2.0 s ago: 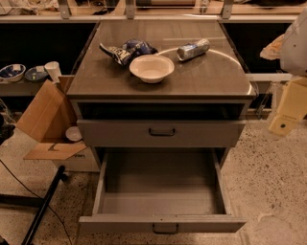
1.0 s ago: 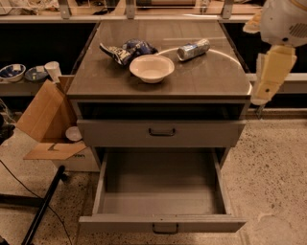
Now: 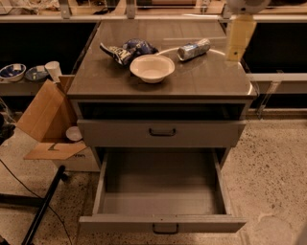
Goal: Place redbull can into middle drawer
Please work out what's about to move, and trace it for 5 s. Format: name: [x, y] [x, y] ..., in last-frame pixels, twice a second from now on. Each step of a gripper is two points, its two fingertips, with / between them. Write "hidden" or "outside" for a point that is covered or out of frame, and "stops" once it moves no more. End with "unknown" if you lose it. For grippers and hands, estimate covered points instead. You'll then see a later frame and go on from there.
robot gripper with yellow fingers: [232, 63]/[222, 3] [215, 59]/[206, 3] [207, 59]/[196, 5] [206, 61]/[190, 8] [212, 62]/[194, 8] [221, 65]/[203, 6] [225, 65]/[206, 5] [220, 61]/[203, 6] [216, 58]/[199, 7] [211, 59]/[190, 9] [206, 60]/[182, 10]

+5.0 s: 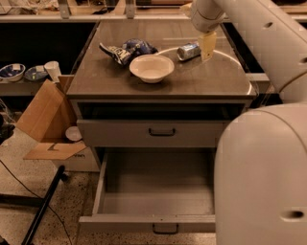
robot gripper with yellow fingers: [206, 60]/[182, 10] [205, 61]/[178, 15] [204, 61]/[174, 20] [204, 62]/[175, 20] [206, 64]/[180, 22] [208, 67]/[183, 24] [210, 66]/[186, 28] [210, 61]/[184, 26] [208, 58]/[181, 25] [206, 57]/[177, 25] [205, 59]/[175, 26]

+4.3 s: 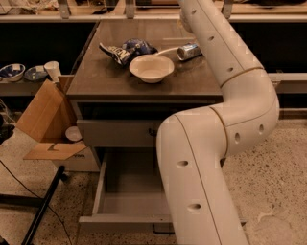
silver and blue Red Bull can: [193, 50] [193, 50] [193, 50] [193, 50] [194, 50] [195, 50] [198, 49] [204, 39] [209, 26] [208, 21] [198, 16]
robot gripper with yellow fingers: [207, 57]/[178, 24] [205, 58]/[176, 26] [204, 59]/[174, 27] [202, 59]/[175, 31] [199, 57]/[179, 38] [198, 55]/[183, 42] [200, 54]/[188, 43] [207, 44]/[195, 33] [213, 32]/[202, 19] [210, 27]/[204, 13] [197, 23]/[198, 9]

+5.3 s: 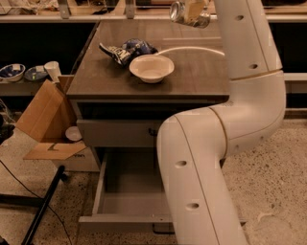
silver and blue Red Bull can: [190, 15] [178, 27] [176, 25] [178, 21] [181, 25] [184, 29] [188, 38] [192, 53] [199, 69] [201, 88] [195, 99]
robot gripper with yellow fingers: [188, 22]/[191, 8] [177, 33]/[180, 20] [176, 33]/[178, 18] [178, 30]/[179, 15] [180, 34]/[182, 19] [183, 38]/[185, 22] [185, 48]/[189, 31] [189, 62]/[194, 45] [195, 78]/[201, 61] [197, 97]/[203, 80] [191, 108]/[197, 91]

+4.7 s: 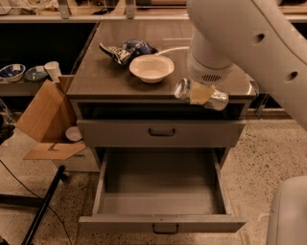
silver and blue Red Bull can: [201, 95] [192, 102] [183, 109] [175, 123] [167, 138] [160, 157] [153, 175] [146, 186] [143, 187] [144, 186] [144, 184]
robot gripper with yellow fingers: [197, 103]/[203, 86] [188, 110]/[194, 94] [179, 117]/[185, 101] [171, 131]/[177, 116] [163, 146]/[169, 130] [155, 164]/[161, 150] [148, 183]/[154, 169] [141, 193]/[148, 180] [138, 193]/[145, 181] [138, 192]/[146, 180] [139, 190]/[148, 175]

